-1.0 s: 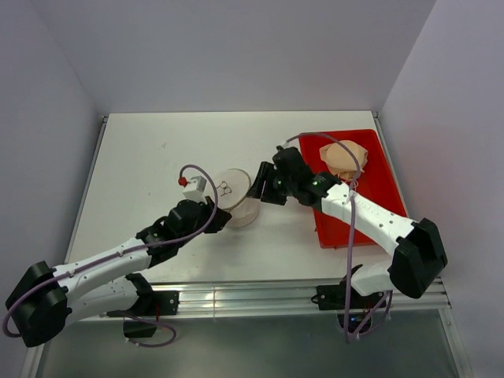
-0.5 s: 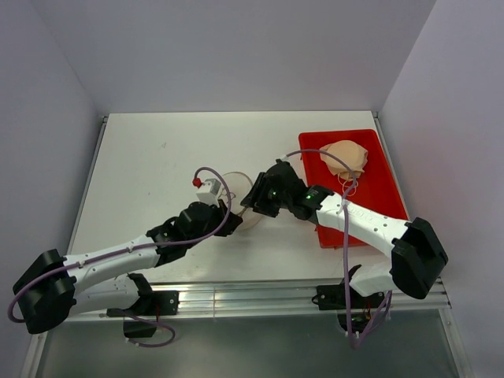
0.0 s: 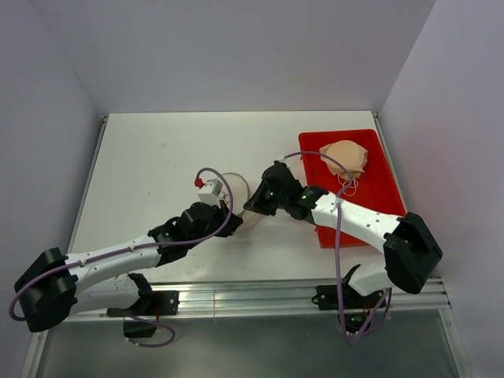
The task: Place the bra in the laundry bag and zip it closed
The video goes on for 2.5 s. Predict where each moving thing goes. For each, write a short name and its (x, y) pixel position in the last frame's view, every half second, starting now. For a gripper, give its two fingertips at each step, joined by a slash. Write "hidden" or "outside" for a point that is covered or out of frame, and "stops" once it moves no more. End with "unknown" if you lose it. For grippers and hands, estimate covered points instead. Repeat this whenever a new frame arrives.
round white mesh laundry bag: (239, 201) (238, 198) (235, 195) (240, 188) (246, 184) (247, 184)
robot's left gripper: (242, 220)/(242, 220) (232, 220)/(232, 220) (210, 209)/(210, 209) (189, 208)/(189, 208) (188, 200)/(188, 200) (180, 189)/(199, 180)
robot's right gripper: (246, 206)/(246, 206) (253, 197)/(253, 197) (253, 191)/(253, 191) (260, 181)/(260, 181) (256, 172)/(266, 172) (264, 160)/(284, 162)

